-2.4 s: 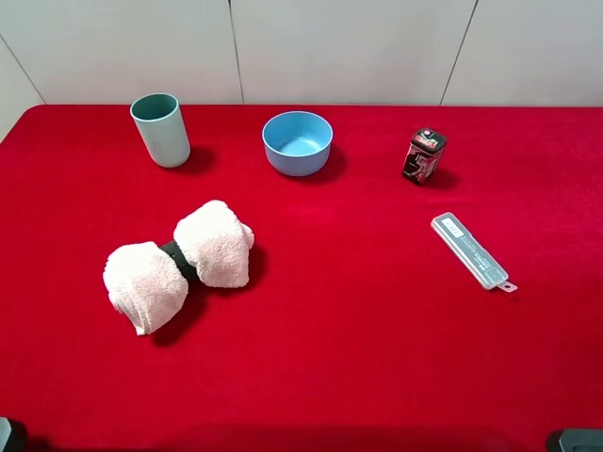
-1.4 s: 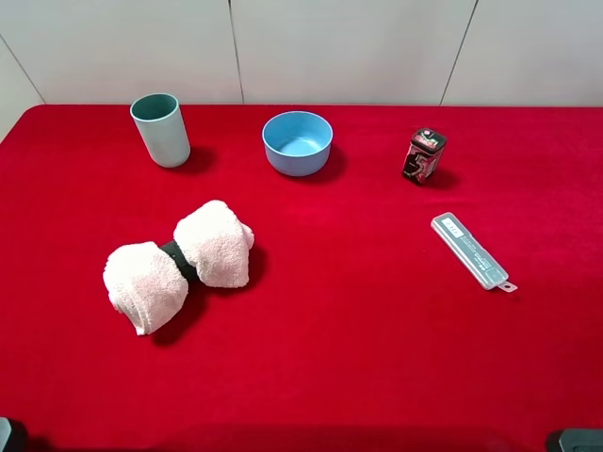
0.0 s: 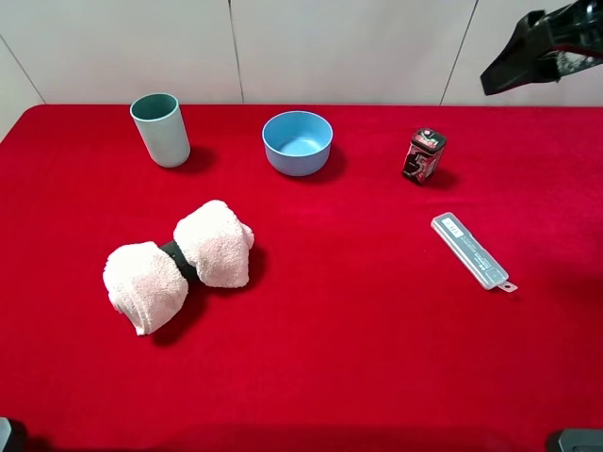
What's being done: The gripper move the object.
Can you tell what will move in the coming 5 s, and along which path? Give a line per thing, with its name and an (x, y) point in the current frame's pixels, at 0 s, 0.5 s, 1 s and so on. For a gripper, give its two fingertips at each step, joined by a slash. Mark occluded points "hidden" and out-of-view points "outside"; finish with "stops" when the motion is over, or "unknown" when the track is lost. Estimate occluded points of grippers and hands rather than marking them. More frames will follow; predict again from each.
black and pink gum tin: (424, 156) (424, 156) (424, 156) (424, 156) (424, 156) (424, 157) (425, 157) (425, 157) (432, 146) (438, 129) (404, 122)
black robot gripper: (485, 88)/(556, 69) (449, 106)/(509, 85) (418, 129)/(470, 106) (409, 162)/(455, 135) (403, 171)/(444, 146) (405, 173)/(440, 151) (407, 174)/(436, 156) (410, 176)/(432, 161) (416, 165)/(439, 151) (419, 149)/(445, 134) (385, 143)/(415, 130)

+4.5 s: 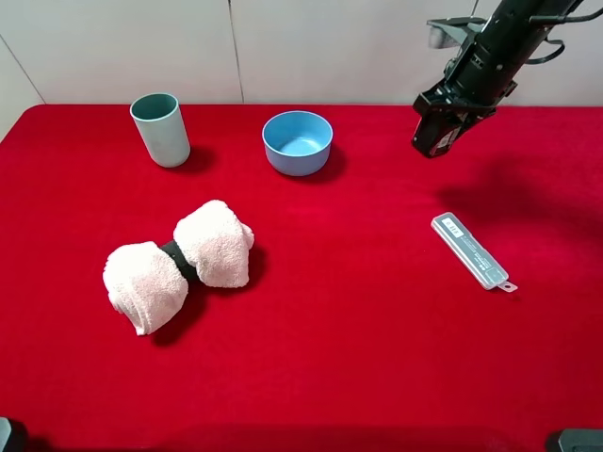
black and pink gum tin: (438, 128) (403, 122) (343, 149) (286, 184) (241, 208) (238, 237) (261, 267) (282, 267) stops
black robot gripper: (419, 148)/(446, 134) (383, 143)/(414, 130) (325, 173)/(355, 155) (269, 209)/(299, 187) (226, 233)/(256, 208) (225, 263)/(253, 236) (251, 293)/(275, 265) (273, 291)/(297, 265) (279, 288)/(303, 263) (274, 287)/(305, 259) (262, 278)/(309, 241)

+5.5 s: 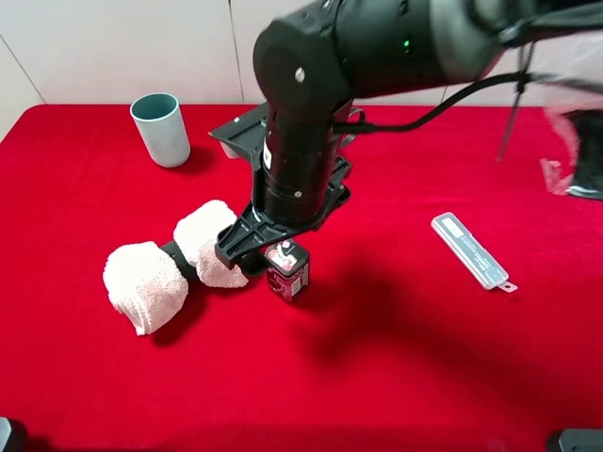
black robot gripper: (250, 270)/(314, 223) (271, 259)/(342, 206) (374, 188)/(443, 148) outside outside outside outside outside outside outside outside

